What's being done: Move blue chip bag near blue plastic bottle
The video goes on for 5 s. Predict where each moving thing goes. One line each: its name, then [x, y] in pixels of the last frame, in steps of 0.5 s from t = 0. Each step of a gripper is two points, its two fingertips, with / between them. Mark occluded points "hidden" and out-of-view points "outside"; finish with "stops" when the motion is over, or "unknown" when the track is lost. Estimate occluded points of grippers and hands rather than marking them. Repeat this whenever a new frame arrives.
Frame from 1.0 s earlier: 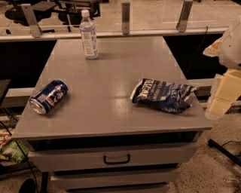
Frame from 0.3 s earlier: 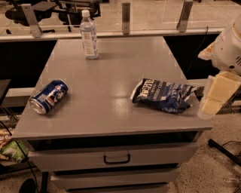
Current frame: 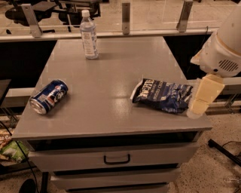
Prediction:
blue chip bag: [163, 96] [163, 96] [163, 96] [162, 96] [162, 96] [159, 91] [151, 82] [139, 71] [128, 60] [122, 57] [117, 55]
robot gripper: [192, 115]/[192, 61] [180, 114]/[185, 66] [174, 113]/[179, 72] [170, 111]/[175, 79] [166, 110]/[171, 85] [165, 100]/[169, 89] [157, 89]/[160, 82] [146, 76]/[148, 69] [134, 63]/[136, 57] [128, 61]/[130, 55] [122, 58]/[124, 52]

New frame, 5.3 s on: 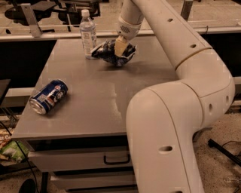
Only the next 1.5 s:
blue chip bag: [114, 53] [112, 55] [111, 57] [110, 58]
robot gripper: [118, 56]/[120, 51] [114, 59]/[119, 48] [110, 61]/[117, 44] [107, 63]/[116, 42]

